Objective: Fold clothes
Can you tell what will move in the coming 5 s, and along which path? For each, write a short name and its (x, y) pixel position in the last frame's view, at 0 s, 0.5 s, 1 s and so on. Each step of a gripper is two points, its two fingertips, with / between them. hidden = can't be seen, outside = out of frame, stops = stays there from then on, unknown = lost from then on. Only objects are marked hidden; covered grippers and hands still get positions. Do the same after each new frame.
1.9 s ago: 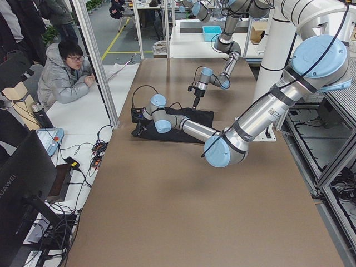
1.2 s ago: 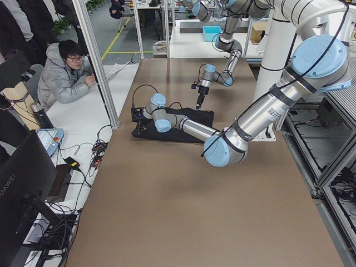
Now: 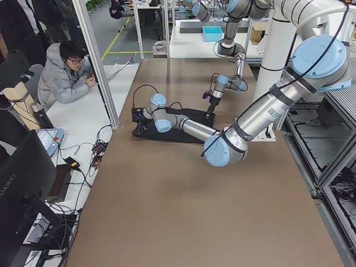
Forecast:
left gripper: (137, 135)/(139, 132) (145, 132)/(147, 129) (153, 129)/(154, 126) (162, 127)/(164, 124) (183, 133)/(184, 130) (198, 137)/(199, 135) (209, 143)/(210, 140) (213, 146)/(213, 143) (214, 142)/(214, 140) (216, 137)/(216, 135) (217, 132)/(217, 131)
right gripper: (207, 118)/(207, 117) (206, 117)/(207, 115) (205, 115)/(206, 114) (204, 114)/(205, 112) (204, 114)/(205, 112) (204, 113)/(205, 111) (204, 112)/(205, 111) (205, 112)/(205, 110) (207, 110)/(207, 109) (209, 109)/(210, 107) (212, 107)/(212, 106)

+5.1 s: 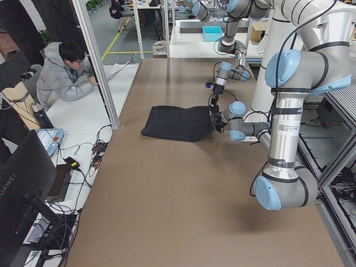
black garment: (180, 122) (182, 122) (183, 121) (179, 121) (176, 121) (174, 121) stops
left gripper: (217, 131)/(217, 130) (214, 126)/(214, 124) (210, 121)/(210, 119) (198, 119)/(198, 117) (186, 117)/(186, 116) (179, 117)/(180, 116) (174, 118)/(175, 116) (170, 118)/(170, 117) (162, 122)/(163, 121) (154, 127)/(154, 125) (148, 131)/(149, 129)
right gripper: (212, 107)/(213, 106) (210, 104)/(211, 102) (207, 101)/(208, 99) (196, 99)/(197, 98) (185, 98)/(185, 97) (179, 98)/(180, 97) (176, 98)/(176, 96) (173, 97)/(173, 96) (173, 101)/(174, 100) (174, 106)/(175, 105) (171, 107)/(171, 106)

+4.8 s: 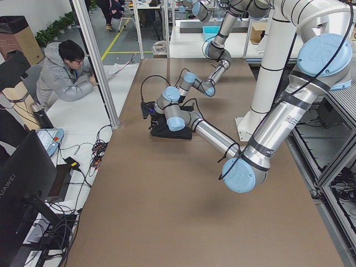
black garment: (173, 122) (173, 122) (172, 122) (172, 122) (172, 122) (172, 122) (171, 120) (170, 118) (168, 117) stops
left gripper: (150, 129)/(150, 127) (147, 133)/(148, 131) (146, 135)/(147, 134) (146, 135)/(147, 134) (146, 136)/(147, 134) (146, 136)/(147, 134) (146, 135)/(147, 133) (146, 135)/(147, 132) (146, 134)/(147, 132) stops
right gripper: (175, 108)/(175, 107) (167, 107)/(168, 105) (162, 106)/(163, 104) (163, 107)/(164, 106) (165, 108)/(166, 107) (165, 108)/(166, 106) (164, 105)/(164, 103) (163, 102)/(163, 101) (162, 100)/(162, 99) (161, 99)/(162, 97) (157, 93)/(158, 90)

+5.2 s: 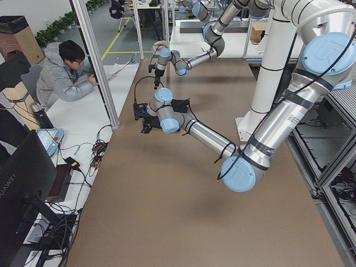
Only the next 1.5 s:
left gripper: (142, 133)/(144, 130) (135, 157)/(137, 153) (128, 195)/(129, 190) (123, 220)/(125, 215)
right gripper: (155, 90)/(157, 87) (160, 74)/(162, 72) (168, 62)/(170, 60) (172, 55)/(175, 53)

